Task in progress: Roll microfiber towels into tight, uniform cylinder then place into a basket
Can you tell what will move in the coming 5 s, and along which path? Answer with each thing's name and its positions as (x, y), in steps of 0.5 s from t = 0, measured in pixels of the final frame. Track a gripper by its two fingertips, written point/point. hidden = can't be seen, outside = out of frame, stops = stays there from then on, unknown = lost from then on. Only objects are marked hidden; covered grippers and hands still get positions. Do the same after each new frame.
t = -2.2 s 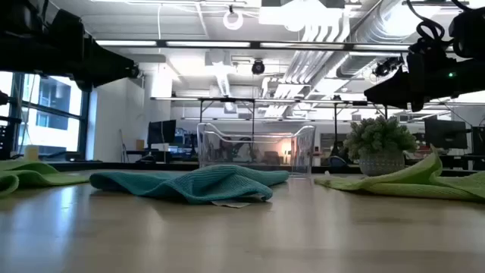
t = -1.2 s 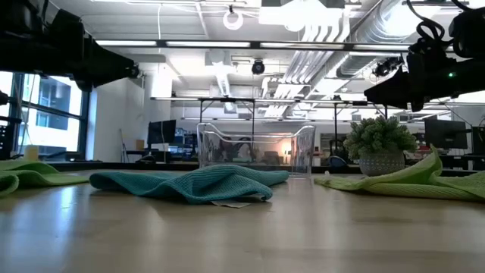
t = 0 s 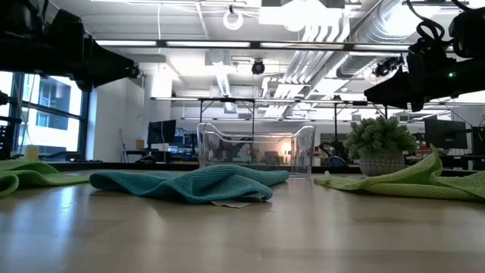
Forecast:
right gripper: (364, 93)/(367, 99) (364, 93)/(367, 99) (364, 93)/(367, 99) (364, 93)/(367, 99) (367, 58)/(369, 68) (372, 41)/(376, 49) (358, 57)/(364, 64) (339, 80)/(347, 86) (330, 106)/(338, 111) (359, 144)/(367, 149) (380, 168)/(391, 169)

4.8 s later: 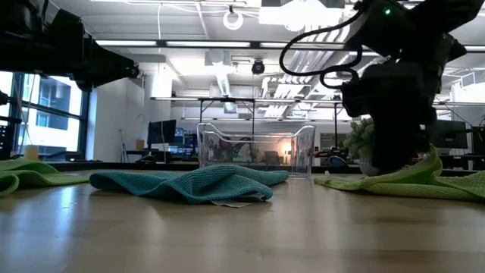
lime green microfiber towel: (415, 182) (415, 182) (415, 182) (415, 182) (415, 182) (415, 182) (415, 182) (415, 182) (415, 182) (413, 178) (409, 165)
left gripper: (135, 62)/(139, 73) (135, 62)/(139, 73) (134, 68)/(138, 71) (135, 64)/(139, 73) (134, 62)/(137, 73) (134, 58)/(135, 74) (133, 57)/(135, 75) (133, 59)/(134, 78) (133, 61)/(133, 79) (132, 53)/(133, 72) (127, 35)/(134, 56)
right gripper: (376, 167)/(383, 172) (385, 171)/(402, 163) (352, 155)/(365, 149) (326, 134)/(331, 136) (330, 129)/(333, 132) (383, 132)/(399, 130) (416, 141)/(441, 139) (420, 156)/(445, 159) (424, 164)/(438, 167) (407, 150)/(413, 152) (354, 114)/(360, 117)

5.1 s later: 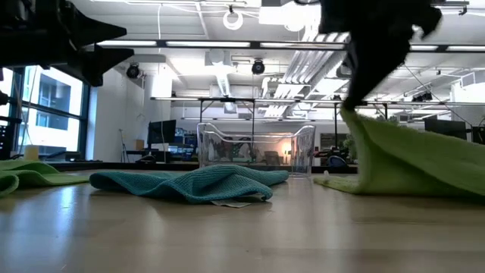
lime green microfiber towel: (408, 163) (351, 143) (300, 125) (300, 125) (300, 125) (300, 125) (301, 125) (301, 126) (299, 130) (299, 130) (292, 121)
teal microfiber towel: (193, 184) (193, 184) (193, 184) (193, 184) (193, 184) (193, 184) (194, 184) (183, 183) (97, 171) stops
left gripper: (127, 31)/(134, 52) (136, 25)/(145, 44) (151, 9)/(161, 27) (208, 35)/(214, 46) (235, 76)/(242, 71) (230, 109)/(237, 109) (201, 156)/(206, 154) (181, 179)/(188, 176) (103, 170)/(111, 168) (117, 155)/(122, 154) (183, 111)/(187, 108)
right gripper: (343, 107)/(349, 110) (307, 46)/(312, 48) (280, 0)/(286, 0) (283, 0)/(289, 0) (285, 0)/(290, 0) (289, 0)/(295, 0) (289, 0)/(295, 0) (291, 0)/(296, 0) (300, 0)/(305, 0) (300, 0)/(305, 0) (280, 0)/(286, 0)

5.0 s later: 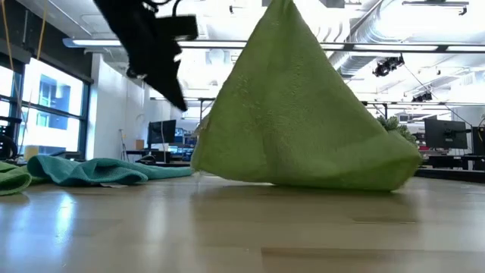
lime green microfiber towel: (292, 121) (279, 120) (279, 118) (278, 117) (276, 116) (251, 84) (250, 70) (258, 81) (257, 97) (261, 125) (275, 146)
left gripper: (183, 111)/(187, 108) (225, 71)/(230, 67) (226, 112)/(231, 109) (221, 129)/(226, 126) (218, 121)/(222, 118) (205, 52)/(208, 50) (195, 12)/(199, 10) (191, 27)/(195, 25) (186, 56)/(190, 54) (156, 107)/(161, 105) (167, 138)/(172, 135)
right gripper: (280, 0)/(286, 0) (277, 5)/(280, 9) (273, 2)/(277, 6) (271, 1)/(276, 4) (271, 0)/(275, 3) (269, 0)/(274, 0) outside outside (323, 17)/(327, 20) (350, 49)/(355, 54) (363, 92)/(369, 96)

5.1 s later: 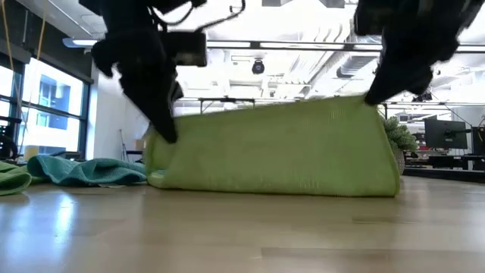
lime green microfiber towel: (278, 150) (277, 164) (277, 166) (278, 166) (276, 167) (271, 171) (271, 171) (271, 171) (269, 172) (266, 173) (263, 174)
left gripper: (171, 143)/(177, 140) (186, 153)/(191, 150) (206, 150)/(210, 147) (214, 148)/(218, 145) (216, 151)/(221, 148) (215, 160)/(220, 157) (215, 162)/(220, 159) (215, 162)/(220, 159) (219, 157)/(224, 155) (224, 152)/(229, 150) (229, 147)/(234, 145)
right gripper: (365, 100)/(371, 104) (352, 133)/(357, 137) (355, 143)/(360, 147) (358, 146)/(362, 149) (358, 152)/(362, 156) (356, 166)/(361, 169) (350, 153)/(355, 155) (341, 157)/(350, 160) (337, 160)/(347, 163) (334, 160)/(344, 164) (332, 161)/(342, 165)

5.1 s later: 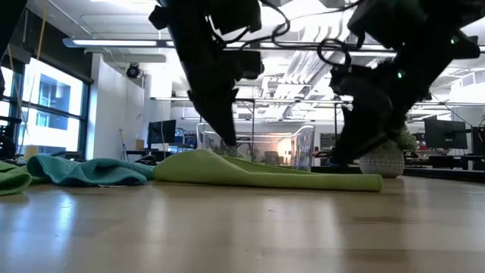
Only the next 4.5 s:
lime green microfiber towel: (263, 174) (266, 176) (277, 176) (287, 176) (289, 176) (284, 178) (273, 180) (264, 180) (258, 180) (258, 180)
left gripper: (230, 146)/(235, 144) (189, 164)/(193, 162) (200, 161)/(204, 159) (204, 160)/(208, 159) (192, 157)/(197, 155) (206, 137)/(211, 135) (221, 127)/(227, 125) (231, 120)/(238, 118) (261, 131)/(271, 127) (309, 171)/(319, 167)
right gripper: (331, 161)/(341, 165) (341, 173)/(352, 176) (352, 176)/(363, 179) (359, 177)/(371, 180) (361, 176)/(372, 179) (351, 170)/(359, 173) (337, 167)/(345, 173) (349, 180)/(360, 189) (343, 157)/(350, 159) (374, 157)/(393, 153)

